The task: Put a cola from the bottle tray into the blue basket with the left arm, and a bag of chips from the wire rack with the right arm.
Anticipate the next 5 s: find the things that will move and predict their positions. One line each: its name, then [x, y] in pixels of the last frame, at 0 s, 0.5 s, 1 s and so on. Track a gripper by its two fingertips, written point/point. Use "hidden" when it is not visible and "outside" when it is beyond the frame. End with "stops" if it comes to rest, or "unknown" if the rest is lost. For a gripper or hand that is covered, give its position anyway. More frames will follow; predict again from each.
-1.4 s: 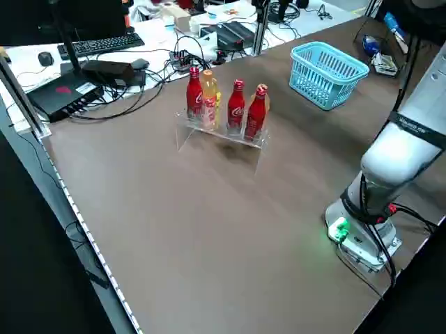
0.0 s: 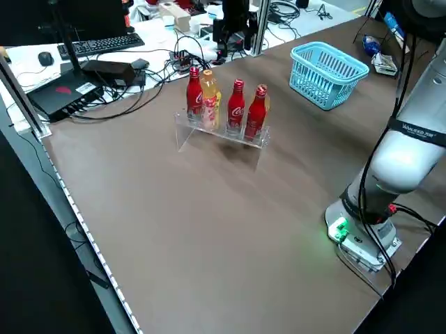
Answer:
red cola bottle: [236, 108] [236, 108] [236, 108] [236, 108] [236, 108] [236, 108] [235, 108] [235, 103] [234, 86] [234, 69] [263, 57]
teal bag of chips: hidden hidden hidden [431, 2] [431, 2] [431, 2] [431, 2] [431, 2] [431, 2] [431, 2] [394, 20]
left gripper: [223, 55]/[247, 48] [225, 70]/[248, 62] [228, 84]/[249, 76] [230, 94]/[250, 86] [232, 94]/[248, 88] [234, 94]/[247, 90] [235, 94]/[246, 91] [236, 88]/[245, 86] [236, 70]/[245, 67] [236, 51]/[245, 48] [265, 39]/[273, 37]

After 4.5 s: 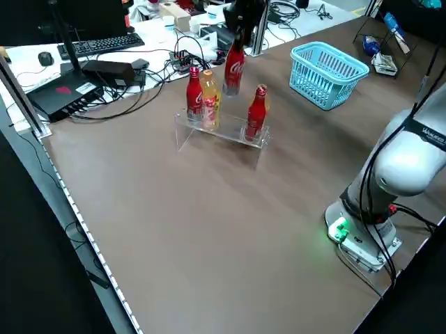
red cola bottle: [234, 68] [265, 57] [295, 45] [309, 40] [318, 37] [330, 36] [337, 57] [338, 71] [335, 81] [328, 82] [323, 83]
teal bag of chips: [431, 2] [392, 21] [352, 40] [332, 67] [328, 82] stops
left gripper: [236, 50]/[245, 47] [267, 39]/[275, 36] [298, 27]/[305, 25] [312, 23]/[319, 21] [322, 21]/[328, 20] [337, 23]/[341, 21] [344, 45]/[347, 41] [345, 60]/[347, 55] [341, 70]/[344, 65] [330, 55]/[332, 50] [312, 43]/[317, 37]

